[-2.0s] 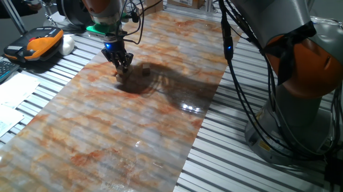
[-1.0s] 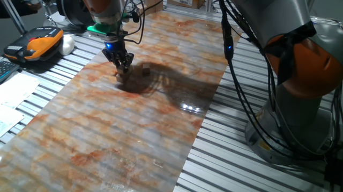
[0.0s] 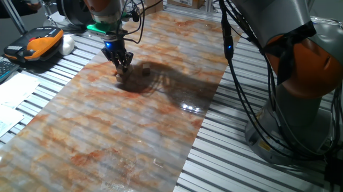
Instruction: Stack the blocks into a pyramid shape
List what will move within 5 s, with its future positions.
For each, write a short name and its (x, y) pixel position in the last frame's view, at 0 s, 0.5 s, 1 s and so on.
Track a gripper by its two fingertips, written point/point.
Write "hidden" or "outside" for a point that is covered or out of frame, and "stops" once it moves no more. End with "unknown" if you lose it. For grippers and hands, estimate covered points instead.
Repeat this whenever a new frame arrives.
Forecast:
gripper: (120, 69)/(125, 71) (120, 69)/(125, 71) (118, 69)/(127, 72) (117, 68)/(126, 71) (115, 63)/(125, 66) (114, 60)/(122, 62) (118, 60)/(124, 61) (124, 58)/(124, 58) (128, 58)/(128, 58) (134, 60)/(134, 60) (138, 60)/(138, 60)

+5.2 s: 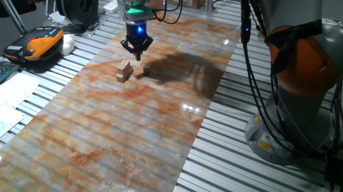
gripper: (138, 60)/(138, 60) (143, 63)/(143, 63) (144, 65)/(146, 64) (140, 66)/(148, 65) (139, 64)/(150, 63) (140, 65)/(151, 64) (140, 66)/(151, 65) (141, 68)/(152, 67) (142, 68)/(153, 67) (142, 69)/(153, 68) (144, 70)/(151, 69)

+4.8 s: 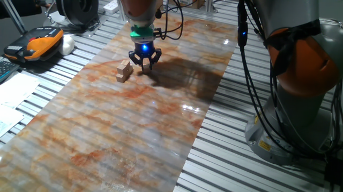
wooden cube: (146, 69) (147, 65) (146, 61) (137, 56) (124, 54) (117, 57) (118, 59) (119, 59) (121, 60) stops
gripper: (144, 69)/(152, 69) (145, 71)/(151, 71) (144, 65)/(150, 64) (137, 59)/(143, 57) (119, 57)/(125, 55) (114, 60)/(119, 57) (115, 61)/(119, 58) (117, 63)/(122, 59) (119, 64)/(123, 60) stops

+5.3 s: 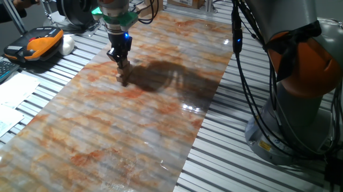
gripper: (121, 66)/(125, 62) (121, 66)/(125, 62) (121, 66)/(125, 62) (121, 66)/(125, 62) (121, 66)/(125, 62) (121, 66)/(125, 62) (120, 66)/(125, 62) (120, 67)/(125, 62) (120, 65)/(127, 58) (118, 59)/(126, 53) (115, 56)/(119, 52)

